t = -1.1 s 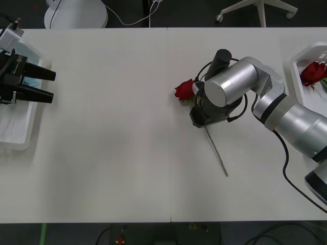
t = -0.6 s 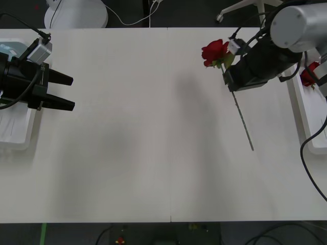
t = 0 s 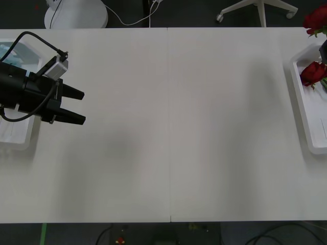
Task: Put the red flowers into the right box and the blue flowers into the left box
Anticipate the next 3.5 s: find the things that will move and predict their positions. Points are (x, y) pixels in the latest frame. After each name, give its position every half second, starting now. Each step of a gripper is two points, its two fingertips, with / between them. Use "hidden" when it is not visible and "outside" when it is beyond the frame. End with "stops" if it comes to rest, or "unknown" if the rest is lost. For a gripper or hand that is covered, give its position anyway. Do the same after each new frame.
red rose with stem: (321, 30) hidden (325, 57) (325, 61) (325, 61) hidden hidden hidden
robot's left gripper: (84, 118)/(83, 97) (93, 121)/(92, 100) stops
robot's right gripper: outside outside outside outside (304, 67)/(323, 53) (272, 98)/(275, 76) (256, 105)/(257, 82) (254, 107)/(255, 84)

